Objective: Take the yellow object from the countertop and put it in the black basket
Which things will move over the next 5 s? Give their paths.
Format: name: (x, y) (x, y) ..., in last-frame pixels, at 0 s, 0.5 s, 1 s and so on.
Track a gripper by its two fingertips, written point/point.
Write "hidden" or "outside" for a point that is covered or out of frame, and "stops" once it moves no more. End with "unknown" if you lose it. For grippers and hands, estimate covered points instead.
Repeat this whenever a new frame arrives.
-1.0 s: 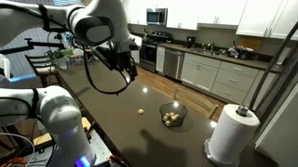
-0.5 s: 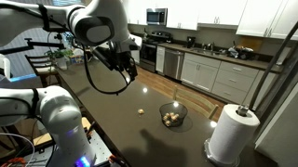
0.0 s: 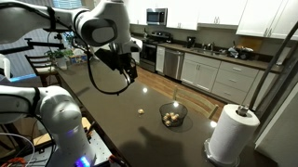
black robot gripper: (122, 77)/(132, 82) (121, 80)/(131, 87) (126, 84)/(135, 90) (133, 86)/(142, 92) (137, 91)/(146, 97) (138, 96)/(147, 102) (139, 99)/(148, 105) (142, 104)/(151, 110) (142, 107)/(151, 112) (140, 106)/(148, 112) (138, 107)/(146, 113)

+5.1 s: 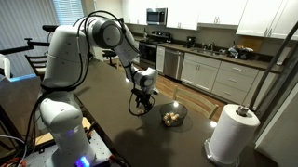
small yellow object: (141, 111) (141, 111) (141, 111) (140, 110) (138, 105) (137, 97) (147, 90) (155, 90) (158, 93) (162, 95) (164, 97)
black robot gripper: (137, 108)/(146, 113) (137, 110)/(145, 114) (139, 110)/(143, 113) (139, 109)/(141, 111) (137, 104)/(139, 106) (136, 96)/(138, 98) (146, 89)/(148, 90) (154, 89)/(156, 91) (157, 92)/(160, 94) (161, 95)/(163, 96) (163, 95)/(166, 98)

